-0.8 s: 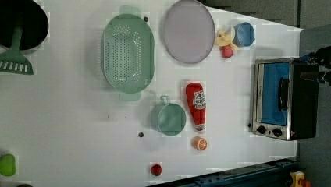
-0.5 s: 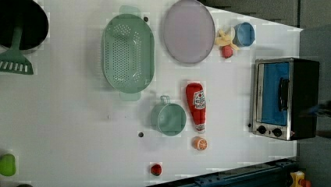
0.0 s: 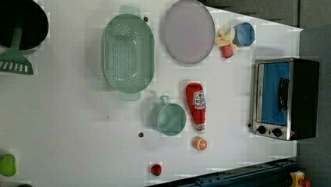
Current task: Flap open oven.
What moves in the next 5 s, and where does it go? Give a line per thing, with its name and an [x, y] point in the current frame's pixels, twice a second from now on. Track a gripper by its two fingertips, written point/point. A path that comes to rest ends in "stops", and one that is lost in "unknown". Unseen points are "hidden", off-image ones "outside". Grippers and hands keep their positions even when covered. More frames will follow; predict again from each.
blue oven door with black handle: [273, 94] [273, 94] [273, 94] [273, 94] [273, 94] [273, 94] [273, 94] [273, 94] [272, 94] [265, 94] [255, 93]
robot gripper: outside [315, 120]/[315, 117] [314, 109]/[314, 106] [306, 106]/[306, 103] [301, 99]/[301, 97] [295, 99]/[295, 96] [288, 99]/[288, 96] [283, 98]/[283, 95] [279, 97]/[279, 95] [263, 95]/[263, 92] [249, 96]/[249, 93]

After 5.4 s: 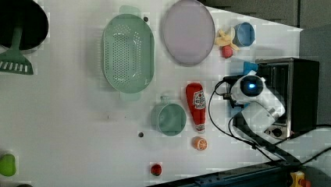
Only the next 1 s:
robot gripper: [238, 97]/[238, 94] [233, 96]/[233, 94] [234, 89]/[234, 87]

